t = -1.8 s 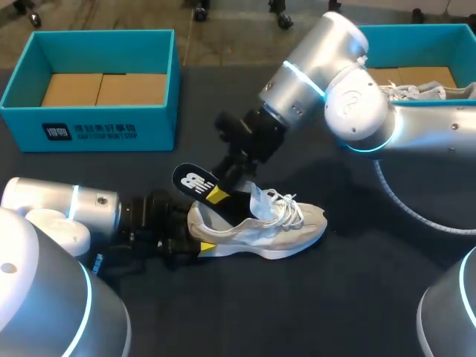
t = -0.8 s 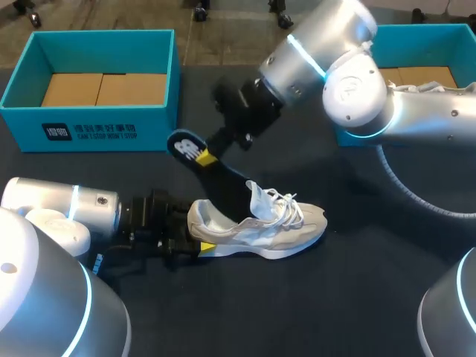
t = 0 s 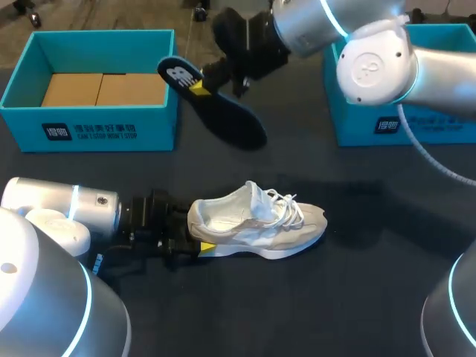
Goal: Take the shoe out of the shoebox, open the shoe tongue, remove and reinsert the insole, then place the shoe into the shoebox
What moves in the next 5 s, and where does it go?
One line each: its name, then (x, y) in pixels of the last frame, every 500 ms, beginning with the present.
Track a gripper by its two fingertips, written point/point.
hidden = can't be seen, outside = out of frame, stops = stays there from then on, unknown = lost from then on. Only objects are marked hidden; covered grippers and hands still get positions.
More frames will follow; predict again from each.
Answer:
black and blue insole: (215, 106) (215, 103) (215, 103) (213, 81) (212, 66) (210, 62) (225, 57) (239, 62) (246, 80) (252, 100) (256, 97)
robot's right gripper: (193, 92)/(193, 91) (192, 87)/(192, 86) (192, 88)/(192, 86) (192, 57)/(193, 56) (201, 32)/(201, 31) (203, 32)/(203, 32) (219, 21)/(219, 21) (227, 15)/(227, 15) (231, 33)/(231, 33) (237, 55)/(236, 56) (243, 48)/(243, 49)

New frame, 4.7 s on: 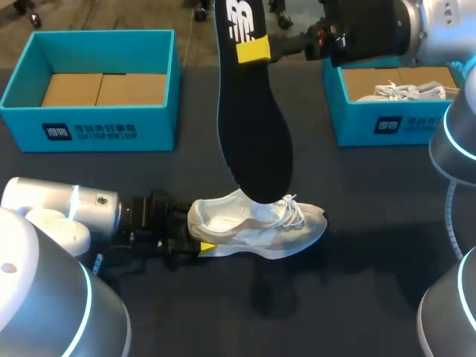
black and blue insole: (252, 100) (260, 107) (271, 134) (278, 156) (281, 161) stops
robot's left gripper: (213, 218)/(215, 245) (213, 218)/(215, 245) (213, 218)/(215, 245) (213, 218)/(215, 245) (213, 218)/(215, 246) (203, 215)/(204, 248) (197, 210)/(195, 242) (196, 204)/(193, 235) (195, 191)/(196, 223) (205, 186)/(203, 218) (212, 187)/(210, 220)
robot's right gripper: (237, 56)/(237, 56) (252, 57)/(252, 58) (259, 83)/(259, 84) (266, 111)/(266, 111) stops

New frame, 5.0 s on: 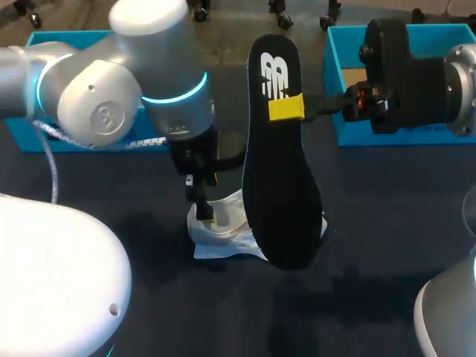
beige and white sneaker: (256, 228) (256, 228) (256, 228) (256, 228) (256, 228) (255, 226) (254, 223) (253, 220) (248, 215) (241, 208) (244, 206)
robot's left gripper: (212, 187)/(210, 220) (212, 187)/(211, 220) (209, 186)/(209, 220) (212, 178)/(212, 211) (227, 184)/(229, 214) (242, 200)/(243, 215) (247, 214)/(247, 214) (247, 208)/(247, 208) (247, 202)/(246, 202) (248, 197)/(247, 197) (252, 196)/(252, 196)

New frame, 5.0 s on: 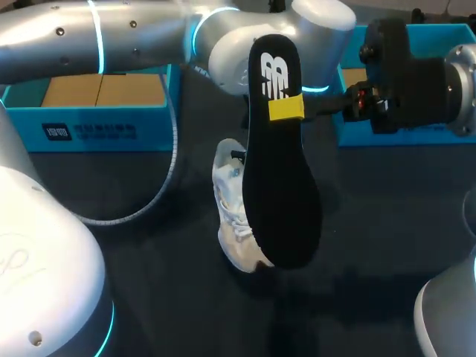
beige and white sneaker: (244, 206) (249, 225) (245, 234) stops
black and blue insole: (281, 161) (281, 161) (281, 161) (281, 161) (281, 161) (307, 147) (350, 125) (356, 98) (346, 100) (346, 100) (343, 103)
robot's left gripper: (252, 196)/(252, 196) (256, 215)/(256, 215) (255, 225)/(255, 225) (271, 227)/(252, 222) (291, 198)/(252, 192) (284, 165)/(241, 166) (275, 129)/(230, 136) (279, 92)/(232, 107) (255, 80)/(214, 99) (250, 79)/(217, 103) (252, 71)/(222, 95)
robot's right gripper: (269, 113)/(269, 114) (269, 113)/(269, 114) (269, 113)/(269, 114) (269, 113)/(269, 114) (269, 113)/(269, 114) (299, 94)/(299, 95) (355, 73)/(355, 74) (378, 50)/(378, 52) (369, 54)/(369, 55) (370, 53)/(369, 55) (366, 55)/(365, 57)

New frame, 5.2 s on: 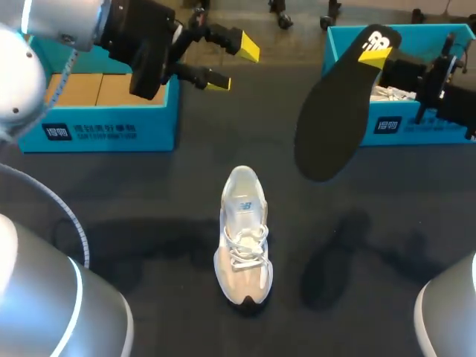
black and blue insole: (341, 105) (333, 103) (310, 99) (289, 97) (280, 98) (273, 96) (264, 94) (258, 94) (257, 95) (262, 90) (264, 75)
robot's left gripper: (256, 58)/(230, 84) (256, 71)/(238, 104) (267, 57)/(257, 97) (283, 70)/(276, 98) (288, 87)/(287, 89) (286, 88)/(286, 89) (271, 82)/(271, 83) (266, 83)/(266, 85) (266, 84)/(265, 86) (271, 92)/(271, 94) (271, 74)/(271, 75)
robot's right gripper: (361, 59)/(361, 60) (343, 57)/(343, 58) (310, 58)/(310, 59) (285, 54)/(285, 56) (277, 59)/(277, 60) (285, 49)/(286, 72) (311, 67)/(309, 106) (359, 76)/(350, 117) (367, 78)/(357, 119) stops

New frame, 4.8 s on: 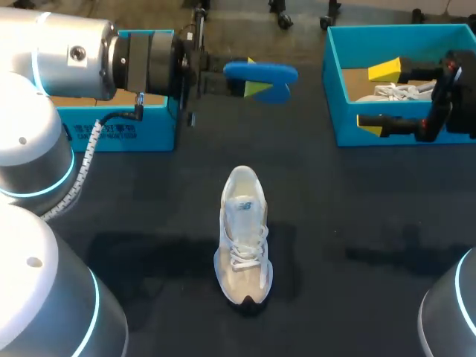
black and blue insole: (264, 80) (265, 68) (264, 65) (264, 73) (264, 92) (269, 112) (275, 122) stops
robot's left gripper: (272, 81)/(272, 83) (273, 75)/(273, 76) (274, 71)/(274, 72) (273, 71)/(274, 71) (273, 83)/(273, 82) (274, 99)/(274, 98) (281, 104)/(281, 103) stops
robot's right gripper: (367, 79)/(358, 120) (367, 79)/(358, 120) (368, 79)/(358, 120) (368, 79)/(358, 120) (368, 79)/(358, 120) (356, 73)/(355, 115) (345, 69)/(358, 112) (335, 69)/(363, 107) (311, 56)/(353, 85) (295, 54)/(347, 71) (276, 59)/(333, 65)

